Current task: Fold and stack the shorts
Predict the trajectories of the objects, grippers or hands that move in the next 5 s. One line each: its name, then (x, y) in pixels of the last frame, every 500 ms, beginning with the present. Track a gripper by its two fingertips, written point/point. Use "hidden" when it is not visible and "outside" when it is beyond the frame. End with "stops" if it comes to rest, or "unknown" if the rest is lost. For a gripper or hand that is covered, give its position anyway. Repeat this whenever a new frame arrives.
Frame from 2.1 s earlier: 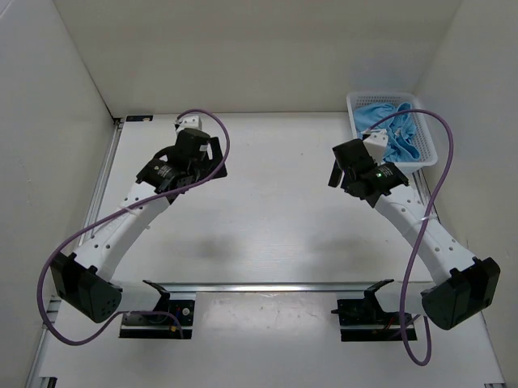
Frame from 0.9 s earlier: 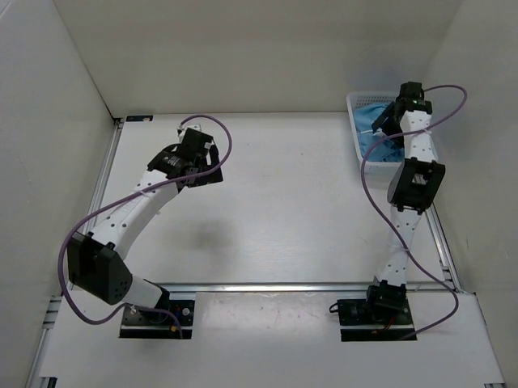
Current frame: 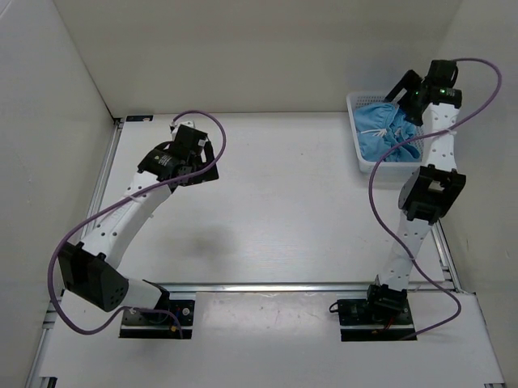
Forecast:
blue drawstring shorts: (388, 132) (386, 124) (378, 115) (254, 211) (240, 230) (240, 230) (238, 213) (241, 187) (262, 156) (247, 177) (251, 184)
robot's left gripper: (183, 180)/(211, 174) (185, 185)/(212, 180) (185, 176)/(211, 167) (126, 158)/(146, 137) (212, 214)/(213, 213) (217, 194)/(235, 184) (225, 192)/(225, 192) (164, 125)/(164, 125) (132, 66)/(132, 66) (165, 112)/(182, 96) (203, 225)/(226, 216)
robot's right gripper: (386, 102)/(405, 118) (377, 147)/(377, 147) (370, 54)/(370, 54) (244, 175)/(267, 170) (275, 192)/(280, 192) (262, 217)/(272, 216) (257, 242)/(257, 242) (279, 149)/(279, 149) (345, 118)/(345, 118) (294, 121)/(322, 121) (305, 191)/(329, 196)

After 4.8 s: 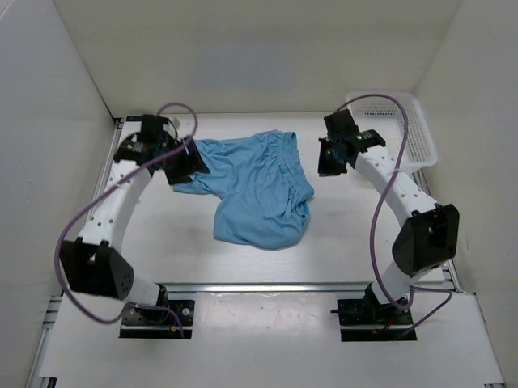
blue drawstring shorts: (251, 184) (251, 184) (251, 182) (247, 162) (254, 169) (254, 169) (254, 169) (252, 172) (252, 184) (257, 196) (257, 196)
robot's left gripper: (192, 181)/(209, 172) (205, 249)/(228, 240) (232, 224)/(232, 224) (198, 135)/(210, 131) (192, 187)/(192, 187) (193, 203)/(209, 196) (197, 193)/(197, 193) (170, 150)/(170, 150) (168, 214)/(168, 214) (169, 193)/(190, 182) (194, 217)/(207, 212)
robot's right gripper: (320, 174)/(321, 174) (297, 194)/(317, 202) (311, 185)/(311, 185) (321, 146)/(322, 146) (314, 162)/(315, 162) (315, 165)/(316, 165) (318, 167)/(318, 167) (319, 145)/(319, 145) (331, 194)/(331, 194) stops

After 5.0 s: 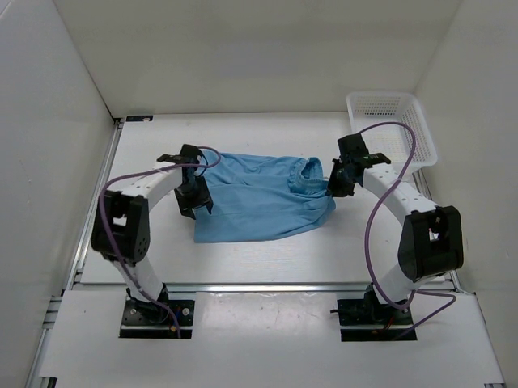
blue drawstring shorts: (257, 196) (257, 196) (259, 189) (265, 179) (269, 210) (269, 210) (269, 210) (269, 210) (269, 210) (269, 209) (266, 180)
robot's left gripper: (195, 218)/(209, 212) (200, 215)/(203, 214) (199, 208)/(199, 208) (178, 148)/(178, 148) (183, 245)/(200, 235) (195, 262)/(212, 250) (213, 256)/(213, 256) (211, 251)/(211, 251) (211, 250)/(211, 250) (210, 250)/(210, 250) (204, 198)/(204, 198)
robot's right gripper: (328, 194)/(329, 194) (331, 197)/(331, 197) (332, 197)/(332, 197) (343, 160)/(344, 160) (348, 224)/(368, 235) (338, 239)/(359, 253) (330, 239)/(347, 253) (335, 246)/(350, 259) (344, 245)/(355, 257) (341, 247)/(348, 257) (344, 201)/(344, 201)

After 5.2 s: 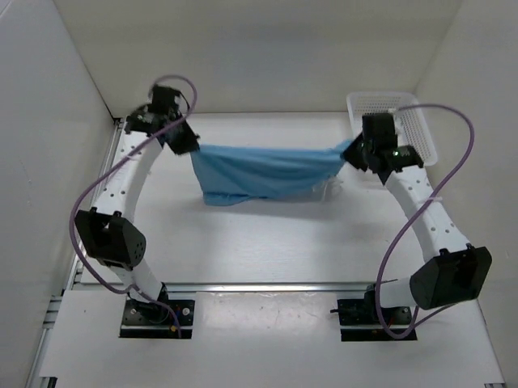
blue drawstring shorts: (265, 171) (257, 153) (259, 172) (267, 194) (275, 194) (275, 194) (269, 191) (254, 183) stops
robot's left gripper: (197, 149)/(197, 149) (158, 108)/(158, 108) (89, 121)/(89, 121) (174, 103)/(174, 103) (181, 165)/(199, 154) (224, 220)/(245, 217) (227, 240)/(227, 240) (178, 189)/(197, 179) (184, 237)/(208, 226) (200, 247)/(208, 243) (186, 220)/(186, 220)
robot's right gripper: (344, 156)/(345, 156) (363, 128)/(364, 128) (399, 133)/(400, 132) (345, 137)/(346, 137) (314, 149)/(336, 157) (321, 192)/(339, 202) (329, 208)/(347, 220) (326, 189)/(340, 199) (320, 193)/(331, 200) (323, 194)/(327, 196) (330, 191)/(330, 191)

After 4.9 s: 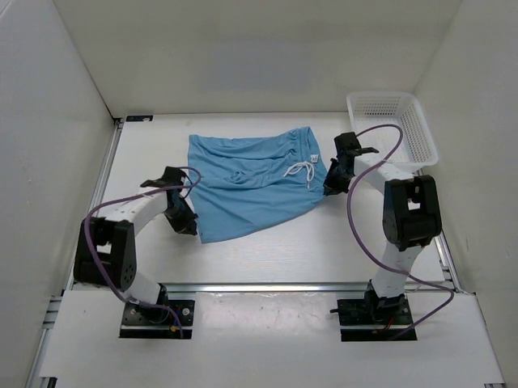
blue drawstring shorts: (253, 181) (257, 183) (257, 183) (259, 174) (261, 194) (261, 207) (261, 207) (261, 207) (251, 205) stops
robot's left gripper: (195, 233)/(195, 233) (195, 231)/(214, 220) (214, 240)/(218, 238) (191, 201)/(191, 201) (192, 231)/(193, 231) (187, 180)/(200, 173) (198, 167)/(217, 159) (207, 166)/(207, 166) (176, 174)/(179, 172) (179, 145)/(197, 136) (198, 151)/(209, 146)
robot's right gripper: (326, 193)/(326, 193) (333, 189)/(333, 189) (332, 191)/(332, 191) (332, 187)/(332, 187) (339, 225)/(343, 227) (341, 198)/(341, 198) (319, 172)/(333, 173) (326, 169)/(326, 169) (314, 156)/(316, 156) (308, 152)/(317, 153) (310, 153)/(327, 156)

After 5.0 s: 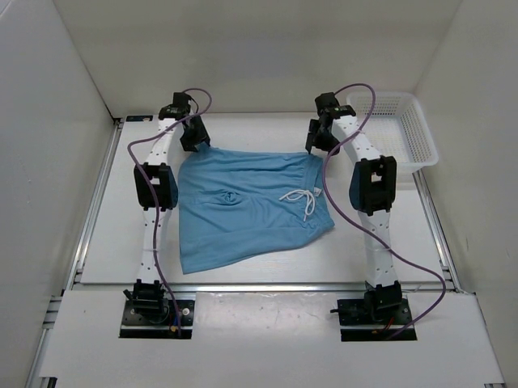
blue drawstring shorts: (247, 204) (247, 204) (246, 201) (246, 201) (247, 199) (256, 211) (260, 234) (255, 221) (251, 196) (250, 194) (273, 223)
robot's left gripper: (198, 151)/(209, 146) (203, 149)/(203, 149) (196, 132)/(196, 132) (196, 133)/(196, 133) (189, 130)/(189, 130) (182, 144)/(182, 144) (189, 224)/(189, 224) (186, 169)/(186, 169) (187, 133)/(187, 133) (190, 140)/(190, 140) (197, 256)/(216, 246)
robot's right gripper: (311, 153)/(327, 156) (315, 159)/(315, 159) (306, 154)/(323, 156) (310, 160)/(310, 160) (315, 145)/(315, 145) (323, 148)/(323, 148) (335, 192)/(335, 192) (325, 166)/(325, 166) (311, 132)/(311, 132) (312, 132)/(312, 132) (331, 175)/(349, 178)

